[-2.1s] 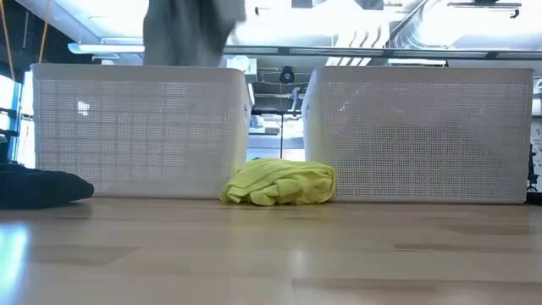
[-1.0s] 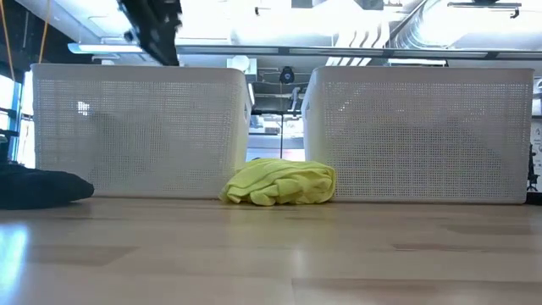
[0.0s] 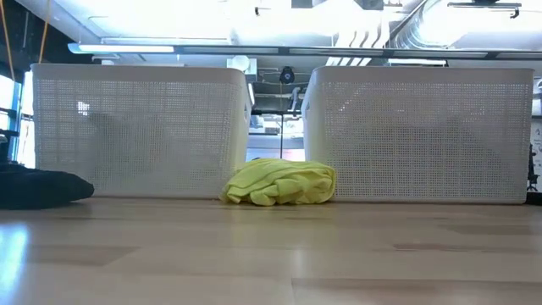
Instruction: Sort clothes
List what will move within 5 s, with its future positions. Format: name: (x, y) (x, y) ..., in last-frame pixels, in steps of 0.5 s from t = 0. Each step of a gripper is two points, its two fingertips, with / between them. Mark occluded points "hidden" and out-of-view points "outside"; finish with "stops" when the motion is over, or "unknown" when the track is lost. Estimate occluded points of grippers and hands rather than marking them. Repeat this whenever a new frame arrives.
black garment: (30, 186) (30, 186) (30, 186) (40, 188) (95, 177) (149, 156) (153, 143) (210, 76) hidden (400, 76) hidden
robot's left gripper: outside (85, 27)/(67, 21) (43, 153)/(36, 155) (32, 205)/(20, 211) (104, 153)/(103, 152) (178, 135)/(177, 135) (221, 105)/(221, 105) outside (189, 20)/(178, 10) (193, 20)/(184, 11) (198, 27)/(191, 17)
robot's right gripper: outside outside outside outside outside (256, 55)/(256, 66) (206, 169)/(215, 160) (260, 33)/(260, 33) outside (413, 48)/(414, 48) (404, 146)/(404, 146)

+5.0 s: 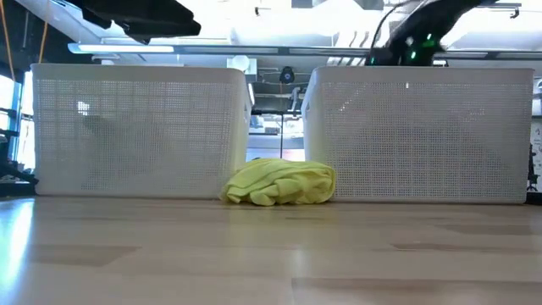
gray garment: (140, 151) (140, 151) (140, 151) (140, 151) (139, 151) (138, 151) (138, 151) (138, 151) (136, 152) (129, 156) (122, 159)
yellow garment: (279, 182) (277, 182) (277, 182) (277, 182) (277, 182) (275, 186) (277, 176) (294, 75) (246, 24) (182, 99) (159, 133)
robot's left gripper: (198, 27)/(191, 17) (198, 26)/(190, 17) (218, 39)/(214, 30) (292, 106)/(297, 111) (289, 146)/(303, 154) (288, 184)/(295, 199) (299, 168)/(299, 169) outside outside (187, 25)/(188, 26) (173, 148)/(175, 151)
robot's right gripper: (404, 146)/(404, 146) (405, 166)/(410, 165) (368, 56)/(375, 61) outside outside outside outside outside outside outside outside

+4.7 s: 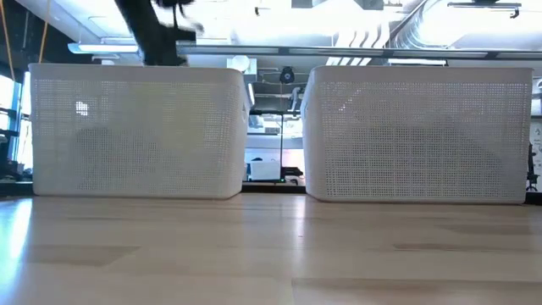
yellow garment: (157, 129) (160, 137) (161, 140) (161, 140) (161, 140) (161, 140) (161, 140) (161, 139) (161, 139) (161, 140) (163, 135)
robot's left gripper: (179, 88)/(179, 88) (174, 157)/(178, 162) (194, 81)/(199, 79) outside outside (148, 23)/(137, 8) (123, 24)/(108, 13) (132, 64)/(125, 59) (133, 61)/(132, 60) (130, 76)/(129, 76) (131, 78)/(131, 78)
robot's right gripper: outside outside outside outside outside outside/(424, 4) outside outside/(454, 6) (463, 37)/(444, 51) (459, 68)/(445, 77) (437, 78)/(430, 84)

